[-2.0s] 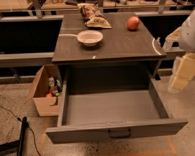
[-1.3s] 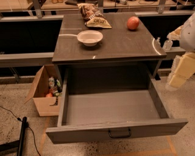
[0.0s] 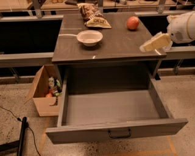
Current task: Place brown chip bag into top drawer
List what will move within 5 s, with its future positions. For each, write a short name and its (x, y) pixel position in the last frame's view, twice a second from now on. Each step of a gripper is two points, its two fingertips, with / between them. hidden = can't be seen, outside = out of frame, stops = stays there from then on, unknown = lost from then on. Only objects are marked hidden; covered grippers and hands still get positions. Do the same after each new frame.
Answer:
robot gripper: (142, 50)/(144, 45) (141, 47)/(144, 43) (137, 46)/(140, 42) (130, 43)/(133, 39) (123, 37)/(126, 33) (116, 33)/(119, 30) (109, 29)/(113, 26) (104, 28)/(107, 25) (99, 28)/(103, 24) (96, 28)/(100, 24) (94, 28)/(98, 24)

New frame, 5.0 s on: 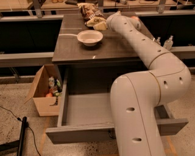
brown chip bag: (94, 16) (94, 16) (94, 16) (94, 16) (94, 16) (93, 16) (93, 16) (90, 15) (88, 15) (88, 15) (93, 15)
robot gripper: (94, 28)/(98, 24) (91, 27)/(95, 23) (88, 27)/(92, 23) (85, 27)/(89, 23) (82, 27)/(86, 23) (81, 26)/(85, 22) (81, 24)/(84, 21) (82, 23)/(83, 21) (82, 22)/(83, 20) (82, 22)/(83, 20) (87, 21)/(88, 19)

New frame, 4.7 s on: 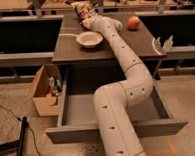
brown chip bag: (88, 15) (95, 15) (102, 15) (109, 16) (116, 17) (119, 15) (121, 14) (127, 12) (141, 6) (138, 24) (134, 43)
red apple: (133, 23) (133, 23) hidden hidden (136, 23) stops
robot gripper: (82, 22)/(83, 20) (89, 20)/(91, 19) (97, 18)/(98, 17) (105, 16)/(106, 15) (115, 13)/(116, 12) (118, 6)/(119, 5) (122, 2)/(123, 1) (131, 0)/(132, 0) (146, 0)/(147, 0) (138, 12)/(139, 12) (131, 25)/(132, 24)

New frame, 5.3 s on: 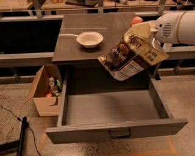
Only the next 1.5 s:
brown chip bag: (132, 55) (127, 64) (126, 81) (126, 102)
robot gripper: (126, 33)/(126, 31) (121, 44)/(122, 43) (117, 51)/(119, 49) (113, 56)/(117, 51)

